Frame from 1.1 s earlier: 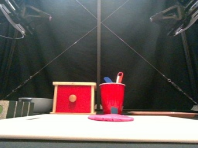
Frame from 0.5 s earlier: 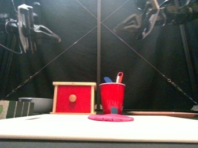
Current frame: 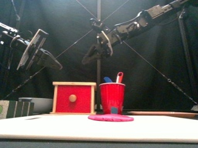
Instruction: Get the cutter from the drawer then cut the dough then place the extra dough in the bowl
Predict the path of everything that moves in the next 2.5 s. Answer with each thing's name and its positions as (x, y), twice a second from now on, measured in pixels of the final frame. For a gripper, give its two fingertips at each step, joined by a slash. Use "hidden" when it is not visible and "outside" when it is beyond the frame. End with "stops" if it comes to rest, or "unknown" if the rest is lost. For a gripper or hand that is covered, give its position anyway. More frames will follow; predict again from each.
left gripper: (62, 67)/(61, 69) (71, 80)/(70, 82) (74, 85)/(71, 89) (76, 90)/(66, 102) (77, 97)/(68, 106) (78, 97)/(71, 104)
right gripper: (83, 62)/(84, 64) (75, 78)/(77, 79) (74, 82)/(76, 82) stops

